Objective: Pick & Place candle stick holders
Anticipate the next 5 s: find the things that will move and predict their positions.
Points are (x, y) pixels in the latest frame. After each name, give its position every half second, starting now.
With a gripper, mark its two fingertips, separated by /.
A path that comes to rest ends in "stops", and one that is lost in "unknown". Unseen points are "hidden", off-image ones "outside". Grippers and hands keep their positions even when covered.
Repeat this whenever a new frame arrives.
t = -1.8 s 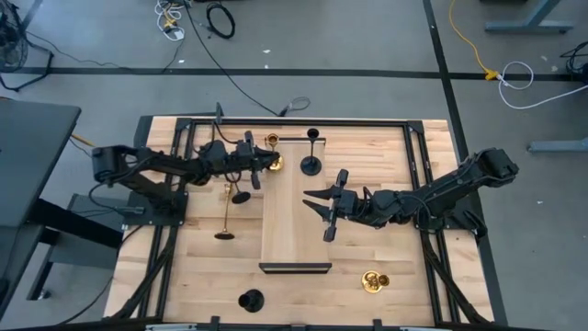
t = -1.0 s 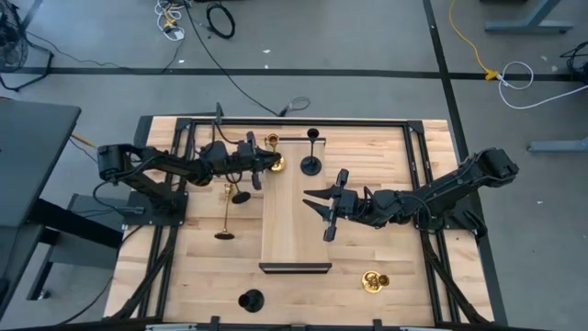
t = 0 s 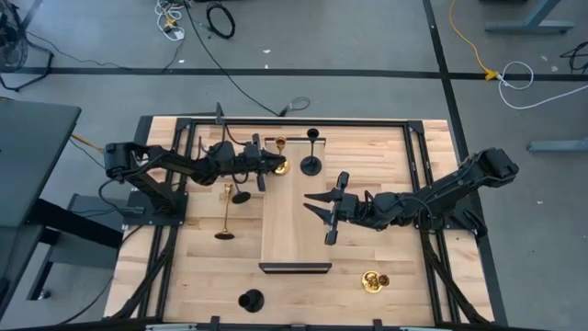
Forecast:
robot's left gripper: (286, 159)/(286, 160) (286, 159)/(286, 160) (285, 155)/(287, 162) (279, 156)/(281, 166) (259, 159)/(261, 169) (227, 159)/(234, 164) (219, 166)/(227, 165) (220, 173)/(228, 170) (226, 174)/(234, 171) (229, 175)/(237, 171) (231, 172)/(231, 172)
robot's right gripper: (303, 203)/(304, 196) (303, 203)/(304, 196) (303, 203)/(304, 196) (303, 203)/(304, 196) (303, 203)/(304, 196) (303, 203)/(304, 196) (303, 204)/(304, 197) (308, 224)/(309, 216) (312, 232)/(313, 224) stops

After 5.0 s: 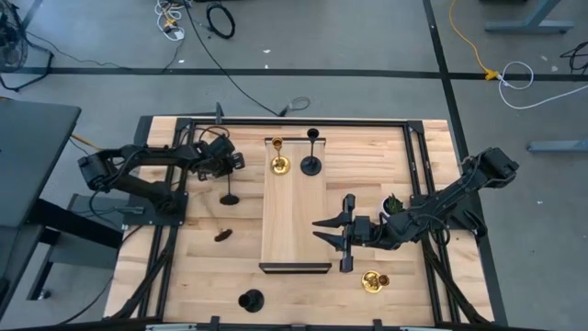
black candlestick holder: (229, 181) (232, 179) (236, 168) (232, 161) (227, 172) (227, 194) (235, 222) (249, 230) (265, 233) (282, 236) (285, 236)
robot's left gripper: (231, 172)/(231, 172) (234, 170)/(234, 170) (244, 159)/(244, 159) (242, 149)/(242, 149) (240, 160)/(240, 160) (236, 186)/(236, 186) (243, 220)/(243, 220) (259, 225)/(259, 225) (289, 228)/(289, 228) (297, 231)/(297, 231) (297, 232)/(297, 232)
robot's right gripper: (312, 232)/(313, 224) (312, 232)/(313, 224) (312, 232)/(313, 224) (312, 230)/(313, 223) (311, 230)/(313, 223) (311, 230)/(313, 222) (311, 229)/(312, 222) (308, 225)/(309, 217) (297, 223)/(297, 216) (285, 232)/(285, 225) (284, 235)/(284, 228)

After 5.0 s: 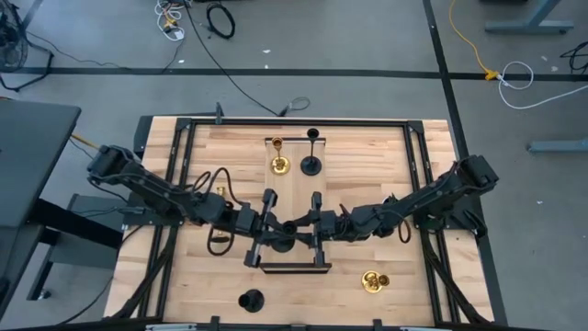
black candlestick holder: (285, 236) (286, 229) (284, 230) (284, 230) (284, 230) (284, 229) (284, 228) (284, 227) (278, 225) (265, 223) (261, 223)
robot's left gripper: (297, 232)/(297, 232) (298, 228)/(298, 228) (298, 229)/(298, 229) (298, 230)/(298, 230) (298, 229)/(298, 229) (298, 229)/(298, 229) (299, 228)/(299, 228) (299, 228)/(299, 228) (293, 223)/(291, 230) (280, 220)/(279, 229) (281, 216)/(280, 222)
robot's right gripper: (284, 235)/(284, 228) (288, 236)/(288, 229) (285, 233)/(285, 226) (286, 233)/(286, 226) (285, 231)/(285, 223) (284, 230)/(284, 223) (284, 227)/(284, 226) (284, 225)/(284, 225) (287, 224)/(287, 224) (291, 219)/(291, 219) (288, 228)/(288, 225)

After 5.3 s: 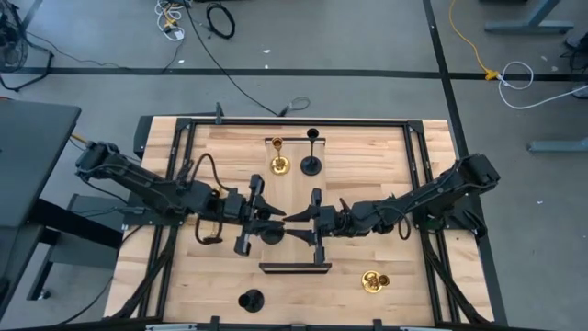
black candlestick holder: (268, 226) (274, 227) (275, 227) (277, 227) (283, 226) (302, 214) (319, 198) (315, 199) stops
robot's left gripper: (287, 216)/(286, 222) (296, 216)/(295, 223) (296, 216)/(295, 223) (296, 216)/(294, 228) (286, 216)/(281, 233) stops
robot's right gripper: (283, 230)/(283, 220) (278, 225)/(278, 214) (261, 226)/(262, 220) (261, 224)/(261, 224) (267, 221)/(267, 221) (281, 210)/(281, 210) (309, 191)/(309, 191) (303, 191)/(303, 191) (300, 193)/(300, 193) stops

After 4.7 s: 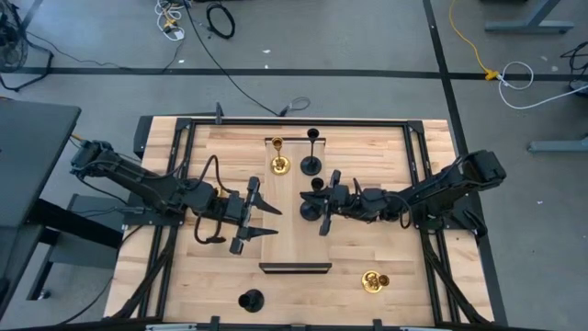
robot's left gripper: (283, 216)/(279, 232) (283, 216)/(279, 232) (283, 216)/(279, 232) (281, 217)/(276, 233) (261, 214)/(259, 230) (230, 206)/(232, 217) (206, 204)/(215, 208) (210, 211)/(220, 213) (211, 210)/(221, 211) (213, 210)/(222, 211) (215, 210)/(215, 210)
robot's right gripper: (300, 194)/(300, 193) (299, 198)/(301, 191) (301, 202)/(305, 188) (318, 208)/(320, 194) (337, 222)/(338, 208) (347, 238)/(345, 223) (350, 246)/(347, 230) (353, 252)/(349, 236) stops

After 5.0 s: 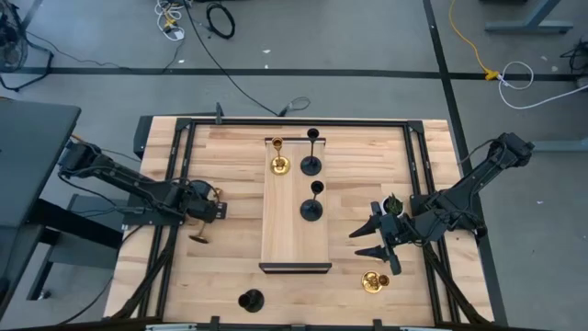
tall gold candlestick holder: (208, 217) (215, 210) (233, 200) (241, 205) (249, 205) (256, 202) (263, 200) (257, 200) (268, 202) (273, 201) (274, 200)
robot's left gripper: (215, 210)/(215, 210) (224, 203)/(224, 203) (243, 191)/(243, 191) (255, 201)/(255, 201) (265, 209)/(265, 209) (279, 205)/(279, 205) (273, 196)/(273, 197) (259, 197)/(259, 197) (278, 198)/(278, 199) (283, 197)/(283, 197) (284, 196)/(284, 196)

